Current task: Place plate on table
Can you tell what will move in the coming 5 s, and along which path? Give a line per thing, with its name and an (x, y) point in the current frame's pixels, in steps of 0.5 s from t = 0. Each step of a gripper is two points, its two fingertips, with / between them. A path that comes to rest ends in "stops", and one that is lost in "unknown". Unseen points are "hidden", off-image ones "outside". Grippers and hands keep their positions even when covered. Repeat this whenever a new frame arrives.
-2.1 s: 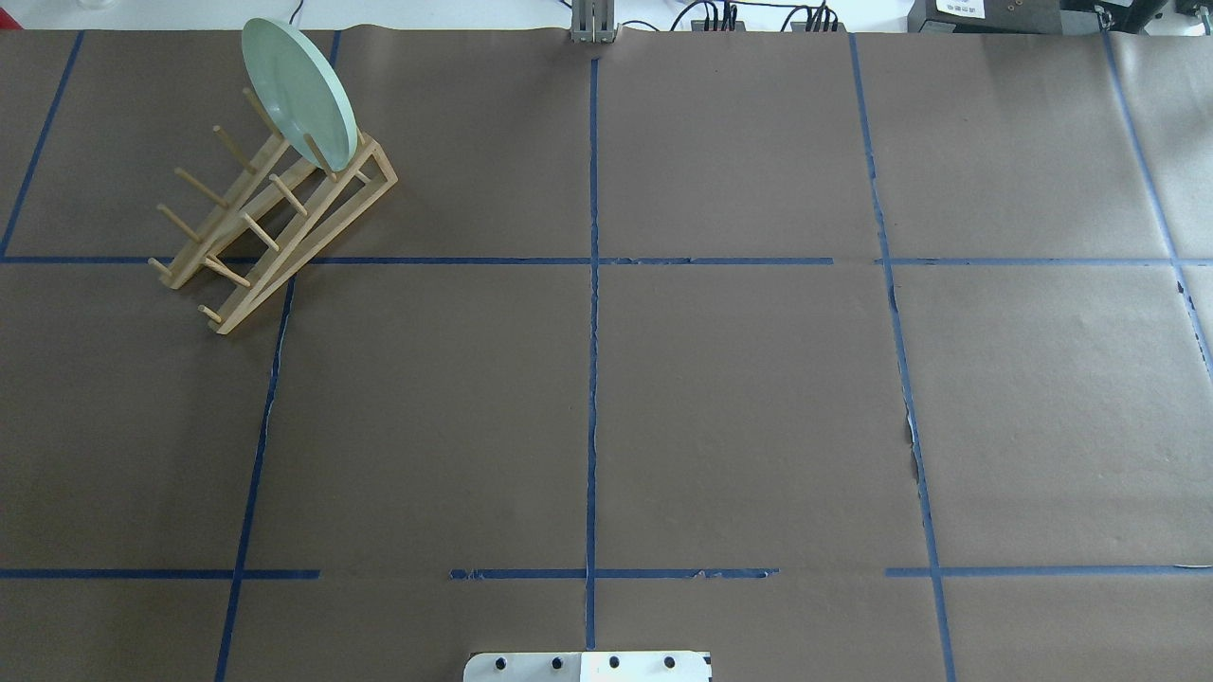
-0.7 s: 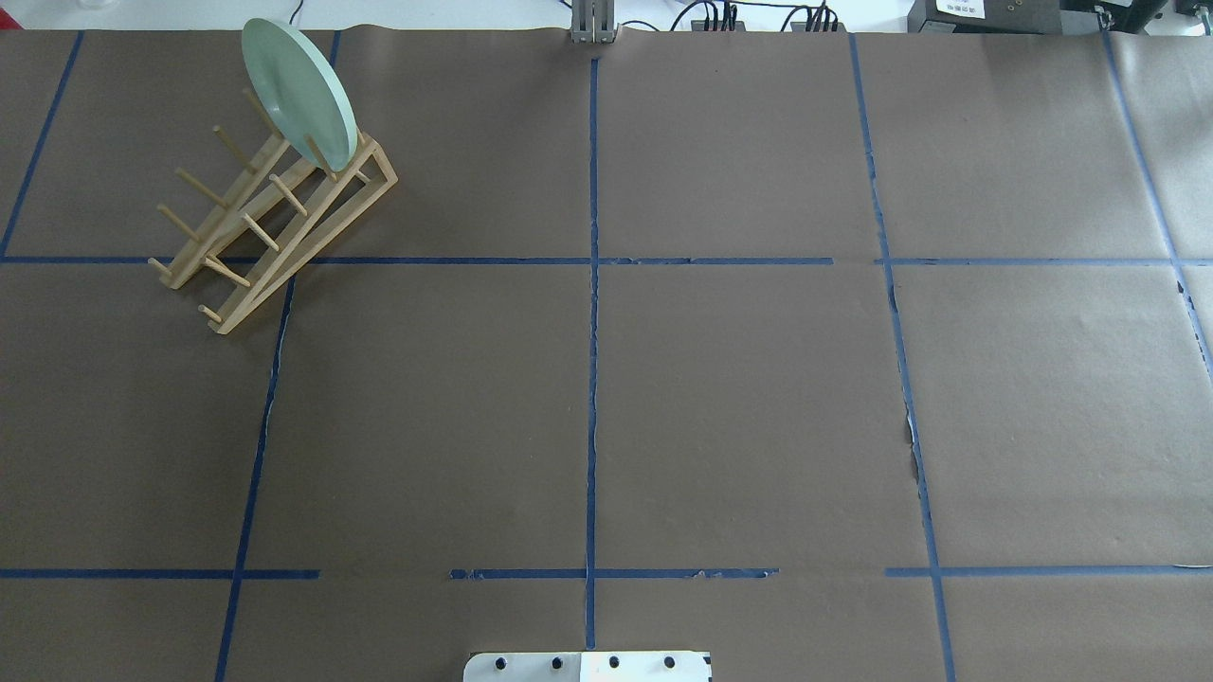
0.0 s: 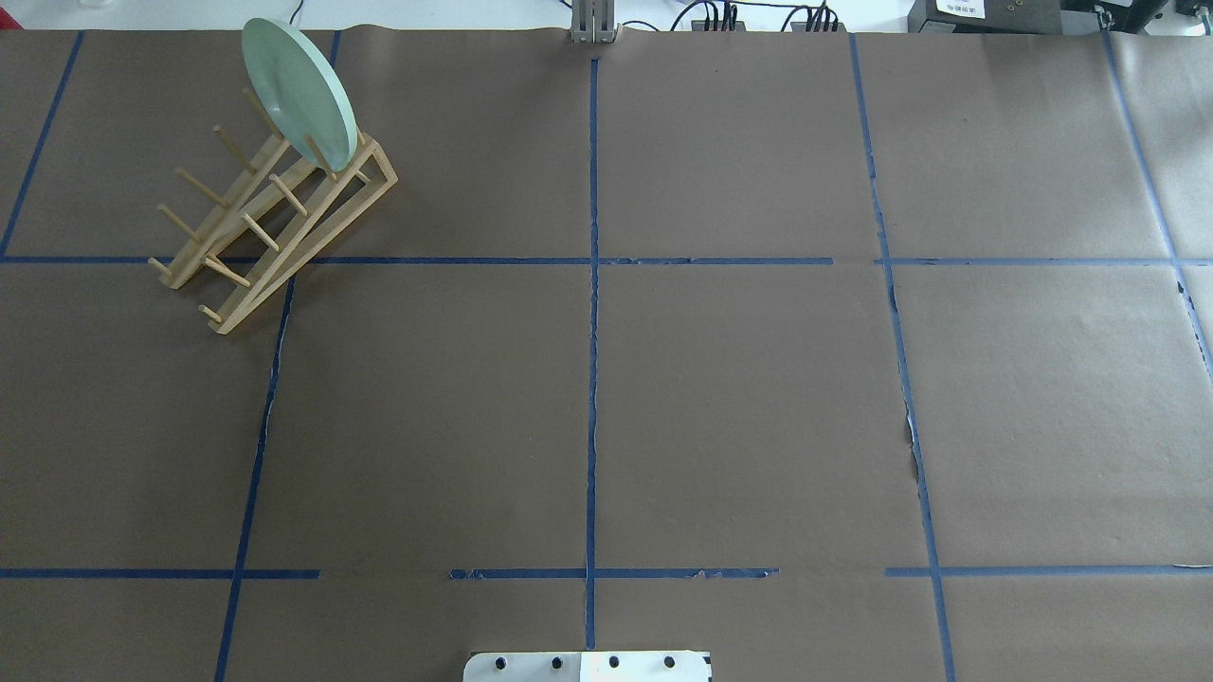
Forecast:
robot's left gripper: outside/(6, 51) (92, 91)/(123, 44) (199, 94)/(211, 30) (252, 93)/(266, 30) (280, 84)/(296, 35) (293, 73)/(308, 31) (299, 65)/(309, 38) (302, 64)/(312, 37) (304, 59)/(311, 42) (304, 50)/(306, 46) (291, 36)/(292, 34)

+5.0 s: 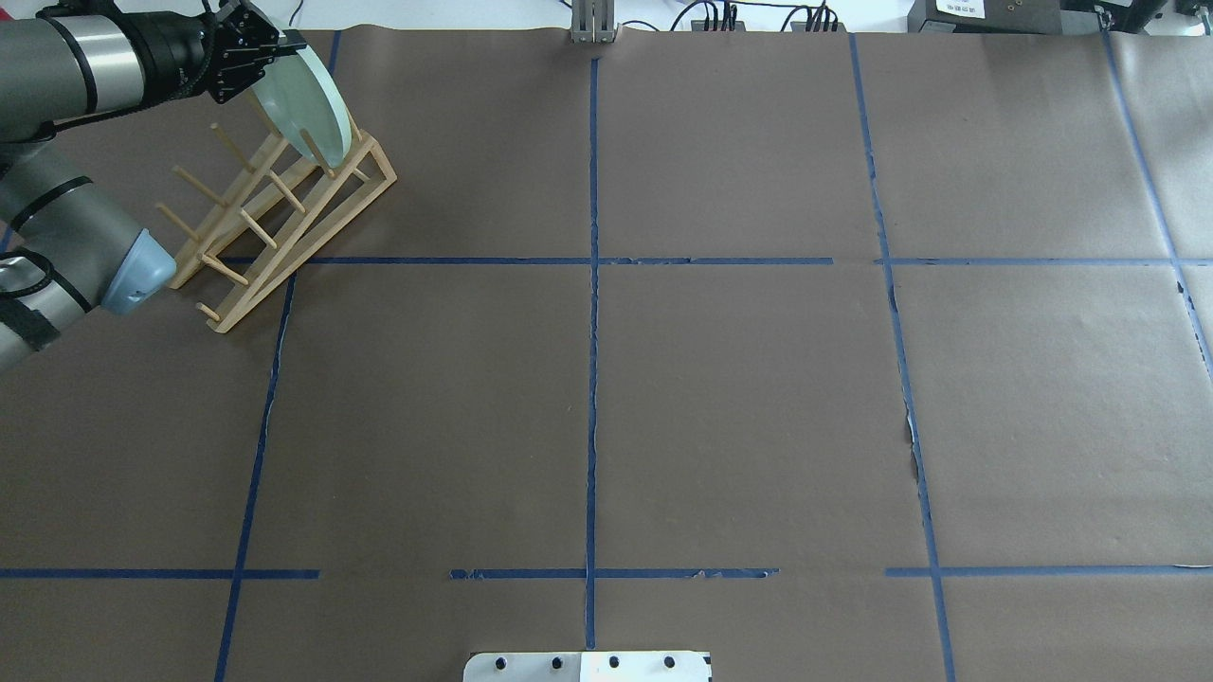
pale green plate: (298, 91) (287, 81) (292, 80) (292, 74) (279, 55) (258, 34) (240, 15) (248, 4) (287, 49) (386, 210) (413, 277)
robot's left gripper: (292, 36)/(292, 34) (283, 27)/(284, 25) (282, 17)/(282, 15) (271, 8)/(271, 6) outside outside outside outside outside (449, 173)/(452, 172) (488, 294)/(490, 294)

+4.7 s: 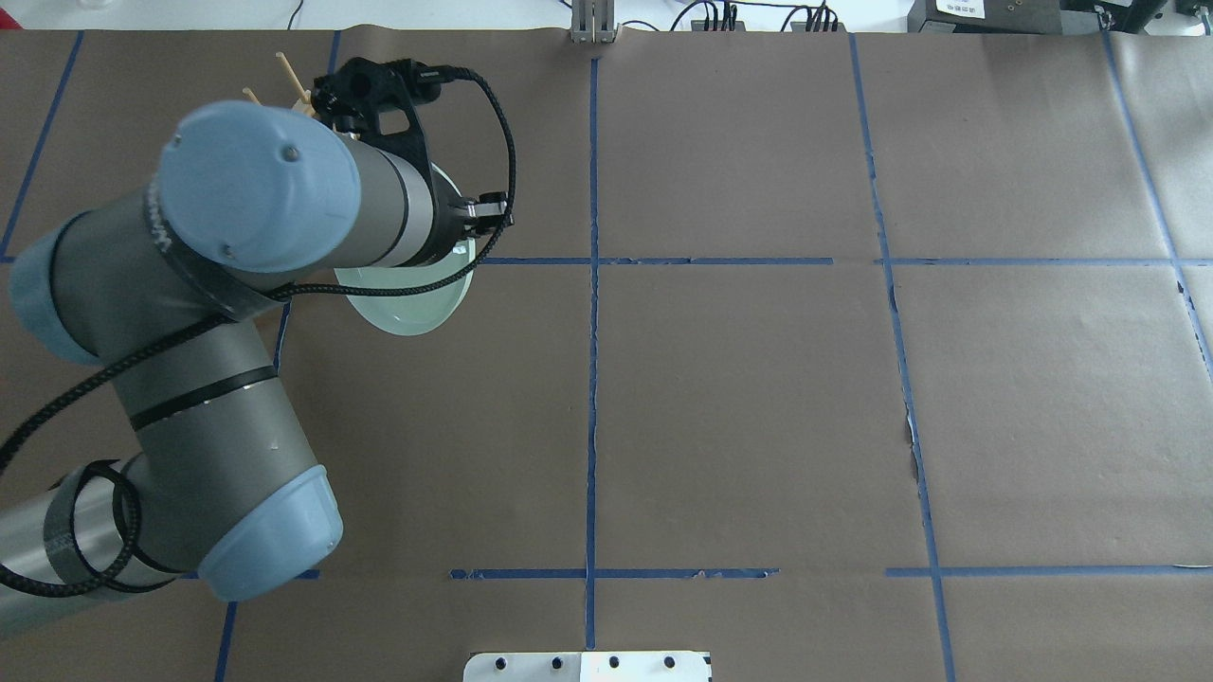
pale green plate: (404, 246) (421, 301) (424, 345) (431, 367) (436, 380) stops
robot's left gripper: (469, 228)/(472, 228) (497, 327)/(500, 328) (491, 374)/(493, 375) (486, 396)/(488, 397) (471, 386)/(511, 406) (463, 359)/(536, 390) (398, 237)/(479, 264) (237, 95)/(324, 127) outside/(76, 80) outside outside

